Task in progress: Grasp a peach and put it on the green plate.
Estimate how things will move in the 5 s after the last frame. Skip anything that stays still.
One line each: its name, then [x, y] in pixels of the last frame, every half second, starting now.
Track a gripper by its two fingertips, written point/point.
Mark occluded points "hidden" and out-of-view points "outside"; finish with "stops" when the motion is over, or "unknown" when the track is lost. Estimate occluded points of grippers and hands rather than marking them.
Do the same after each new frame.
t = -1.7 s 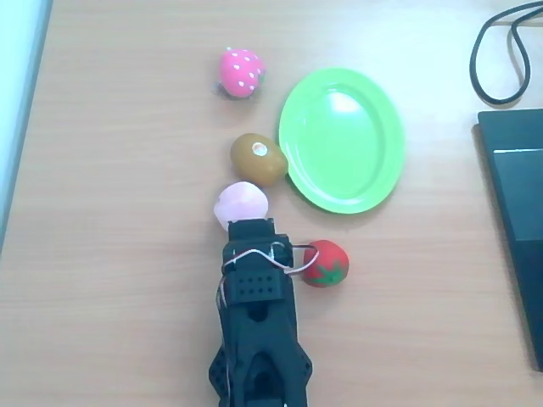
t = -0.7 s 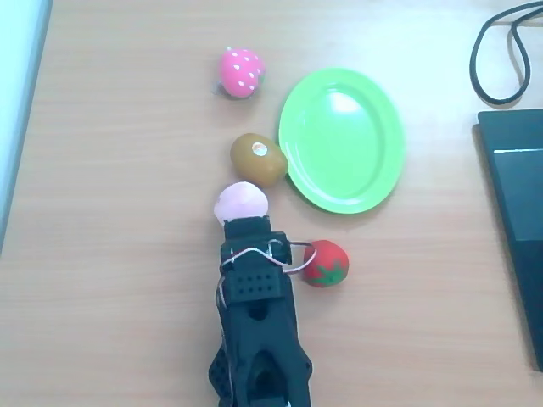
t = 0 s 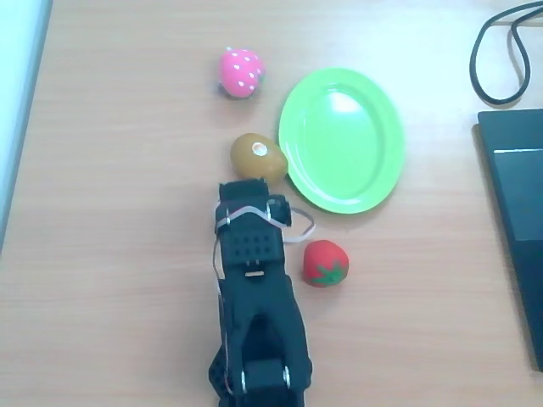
pale pink peach: [241, 208] [241, 208] [241, 208] [241, 208] [241, 208] [239, 209] [239, 210] [240, 210] [240, 210] [240, 197] [243, 154]
black robot gripper: [244, 205]/[245, 214] [246, 194]/[250, 209] [244, 185]/[257, 205] [240, 178]/[269, 198] [238, 181]/[280, 198] [229, 189]/[274, 204] [225, 196]/[269, 211] [225, 198]/[267, 213] [225, 199]/[264, 214] [225, 187]/[260, 203] [229, 145]/[263, 161]

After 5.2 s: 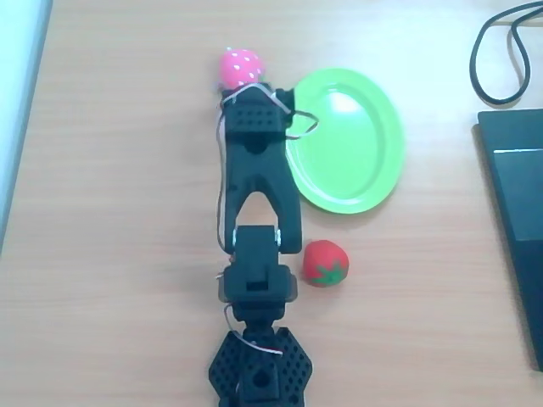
pale pink peach: [248, 134] hidden hidden [337, 140] stops
black robot gripper: [233, 126]/[267, 142] [284, 107]/[316, 127] [310, 117]/[339, 139] [322, 127]/[350, 151] [320, 124]/[352, 152] [311, 120]/[350, 150] [303, 110]/[340, 139] [278, 94]/[314, 120] [246, 76]/[275, 99] [227, 81]/[244, 104] [227, 152]/[235, 169]

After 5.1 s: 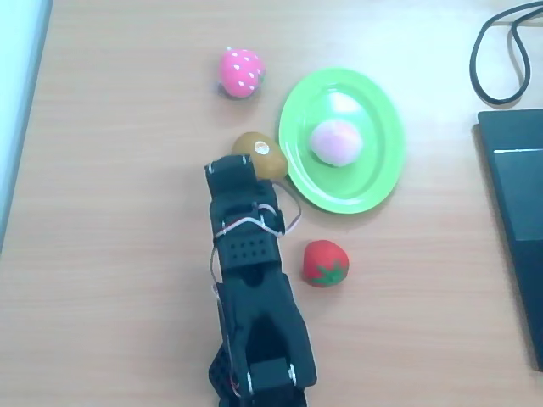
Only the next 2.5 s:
black robot gripper: [228, 170]/[234, 184] [234, 189]/[238, 202] [239, 208]/[242, 219] [245, 227]/[247, 237] [248, 244]/[249, 253] [248, 244]/[249, 253]

